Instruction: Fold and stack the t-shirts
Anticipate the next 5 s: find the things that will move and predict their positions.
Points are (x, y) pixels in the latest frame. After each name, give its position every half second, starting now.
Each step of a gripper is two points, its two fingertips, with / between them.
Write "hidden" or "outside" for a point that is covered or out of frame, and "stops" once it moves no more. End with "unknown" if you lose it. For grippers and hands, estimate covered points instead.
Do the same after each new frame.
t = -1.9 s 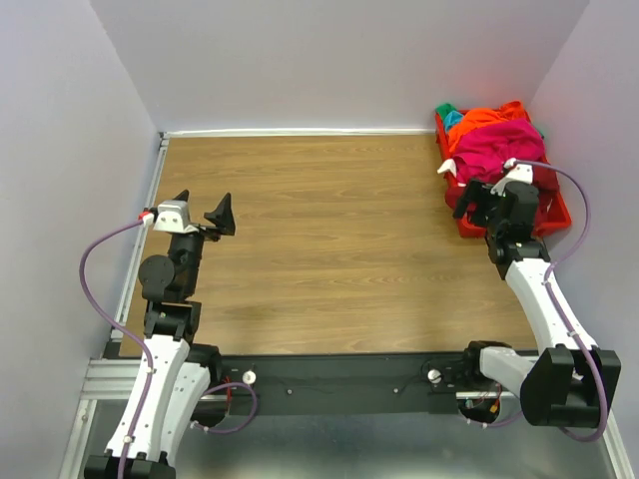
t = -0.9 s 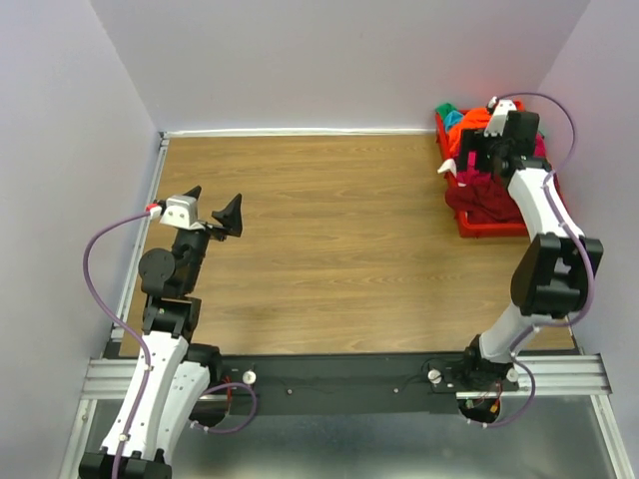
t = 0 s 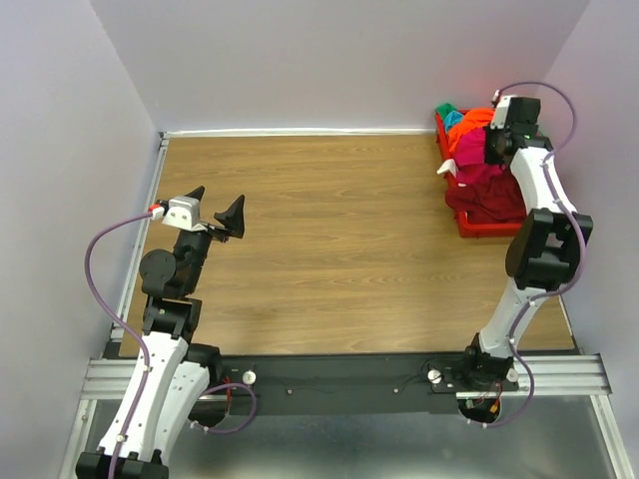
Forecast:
pink t-shirt: (496, 150) (494, 146) (479, 122) (372, 169) (335, 223) (332, 230) stops
robot's left gripper: (205, 186)/(242, 194) (206, 186)/(243, 194) (211, 186)/(246, 195) (216, 186)/(250, 197) (231, 187)/(263, 203) (278, 202)/(298, 216) (301, 213)/(316, 230) (314, 226)/(321, 237) (309, 233)/(312, 238) (309, 223)/(313, 228) (310, 226)/(315, 234)
robot's right gripper: (487, 160)/(487, 160) (499, 129)/(499, 129) (508, 50)/(508, 50) (401, 82)/(401, 82) (382, 194)/(401, 183) (377, 249)/(388, 233) (377, 247)/(390, 233) (377, 241)/(392, 230) (372, 239)/(383, 232) (371, 240)/(371, 240) (372, 239)/(372, 239)

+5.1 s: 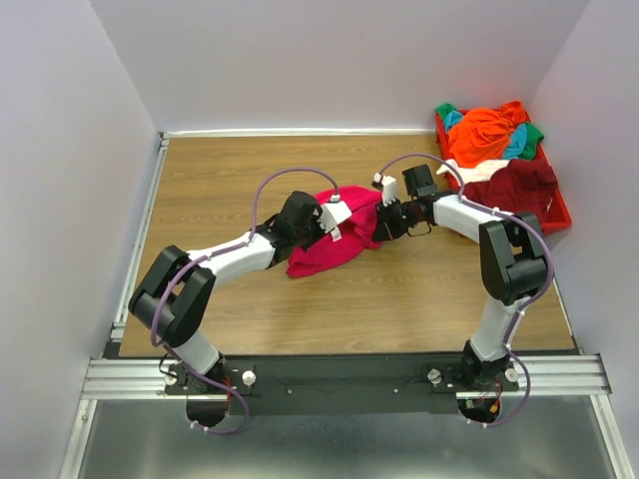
pink t-shirt: (332, 230) (332, 230) (332, 230) (332, 222) (306, 196) (310, 224) (341, 255) (331, 264) stops
robot's left gripper: (310, 227)/(315, 235) (308, 236)/(308, 236) (309, 225)/(309, 225) (275, 176)/(275, 176) (145, 144)/(145, 144) (135, 160)/(135, 160) (210, 166)/(213, 166) (192, 141)/(225, 139) (209, 190)/(243, 197) (214, 193)/(247, 201) (214, 193)/(247, 201)
robot's right gripper: (372, 239)/(372, 239) (373, 239)/(373, 239) (374, 237)/(374, 237) (393, 193)/(393, 193) (464, 111)/(464, 111) (492, 108)/(492, 108) (400, 168)/(419, 153) (393, 188)/(414, 171) (387, 200)/(401, 189) (387, 205)/(398, 200) (390, 207)/(393, 205)

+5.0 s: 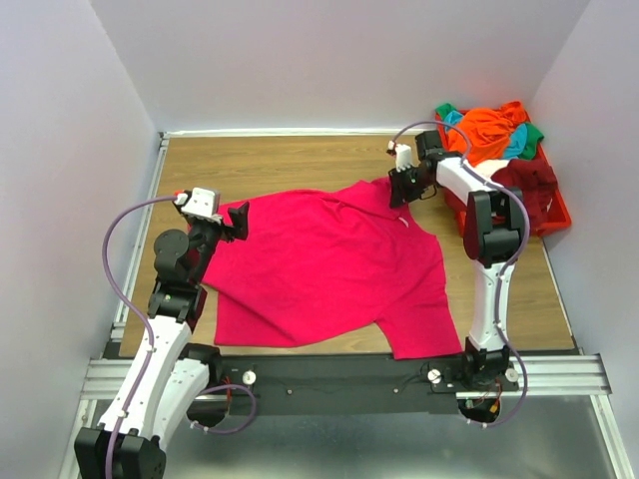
robot's right gripper: (390, 207)/(393, 205) (392, 187)/(392, 187) (369, 142)/(394, 128) (388, 208)/(407, 185) (423, 265)/(440, 250) (437, 278)/(438, 278) (448, 296)/(462, 273) (385, 191)/(405, 183) (386, 167)/(403, 163) (387, 165)/(389, 165) (394, 187)/(394, 187)

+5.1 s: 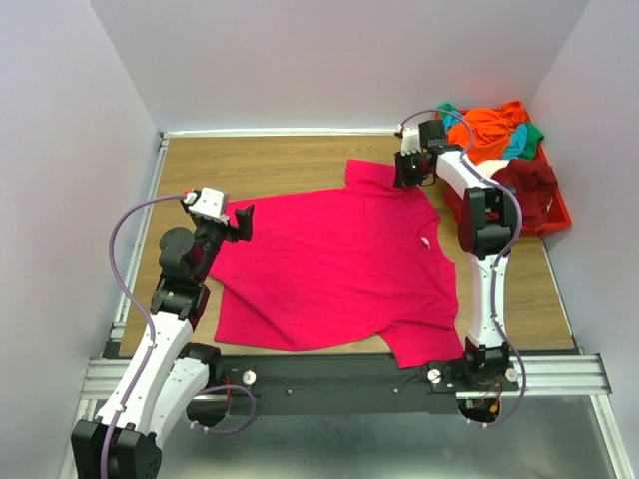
pink t-shirt: (335, 265) (335, 265) (335, 265) (335, 265) (335, 264) (335, 264) (335, 264) (335, 264) (335, 264) (333, 228) (328, 161)
robot's left gripper: (220, 194)/(252, 204) (220, 194)/(252, 203) (221, 195)/(253, 204) (222, 195)/(254, 204) (210, 186)/(230, 187) (195, 176)/(205, 174) (198, 194)/(205, 193) (200, 203)/(206, 202) (204, 206)/(208, 205) (205, 197)/(205, 197) (157, 94)/(157, 94)
robot's right gripper: (394, 188)/(396, 187) (394, 175)/(410, 173) (392, 167)/(401, 166) (393, 168)/(393, 168) (396, 159)/(396, 159) (397, 147)/(397, 147) (395, 153)/(395, 153) (394, 159)/(394, 159) (394, 161)/(394, 161) (398, 150)/(398, 150) (456, 68)/(456, 68)

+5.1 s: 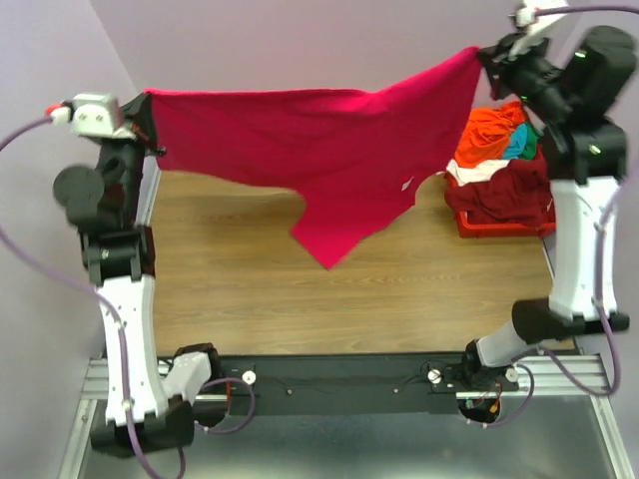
pink t-shirt: (327, 148) (352, 165) (338, 237) (318, 236) (305, 221) (305, 223) (305, 228) (305, 232) (305, 234) stops
robot's left gripper: (146, 92)/(146, 92) (113, 106)/(113, 106) (173, 158)/(173, 158) (197, 163)/(197, 163) (195, 154)/(195, 154) (194, 159)/(194, 159) (188, 163)/(188, 163) (186, 168)/(186, 168) (184, 172)/(184, 172) (158, 184)/(171, 177) (161, 180)/(178, 174)
robot's right gripper: (478, 52)/(478, 52) (616, 4)/(616, 4) (477, 60)/(477, 60) (400, 134)/(400, 134) (391, 122)/(391, 122) (387, 127)/(387, 127) (386, 150)/(386, 150) (390, 154)/(390, 154) (392, 162)/(392, 162) (393, 186)/(393, 186) (392, 220)/(409, 206)

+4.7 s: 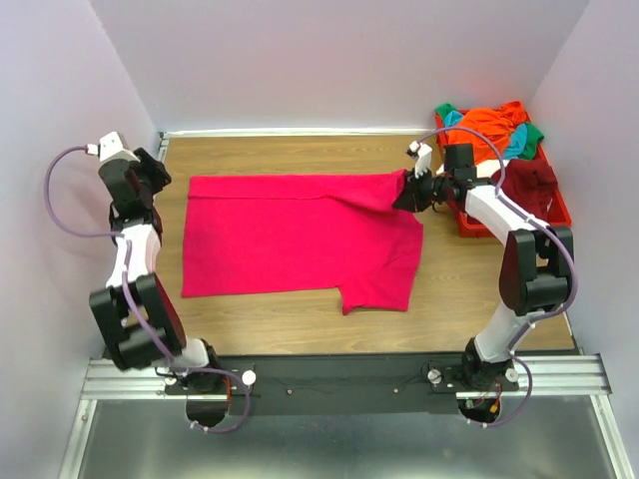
pink t-shirt: (305, 237) (305, 237) (305, 237) (305, 237) (303, 238) (303, 238) (303, 238) (308, 232) (316, 221) (319, 217) (319, 217)
robot's left gripper: (145, 172)/(161, 163) (191, 185)/(210, 184) (196, 191)/(217, 191) (196, 191)/(216, 191) (196, 191)/(216, 191) (196, 191)/(216, 191) (196, 191)/(216, 191) (196, 191)/(216, 191) (192, 193)/(225, 193) (202, 199)/(232, 199) (211, 198)/(240, 200)
robot's right gripper: (393, 205)/(395, 203) (382, 201)/(400, 189) (360, 204)/(372, 199) (363, 203)/(363, 203) (331, 219)/(332, 217) (330, 216)/(347, 199) (384, 195)/(408, 187) (393, 189)/(401, 187) (396, 163)/(416, 155) (384, 183)/(400, 161) (410, 282)/(412, 262)

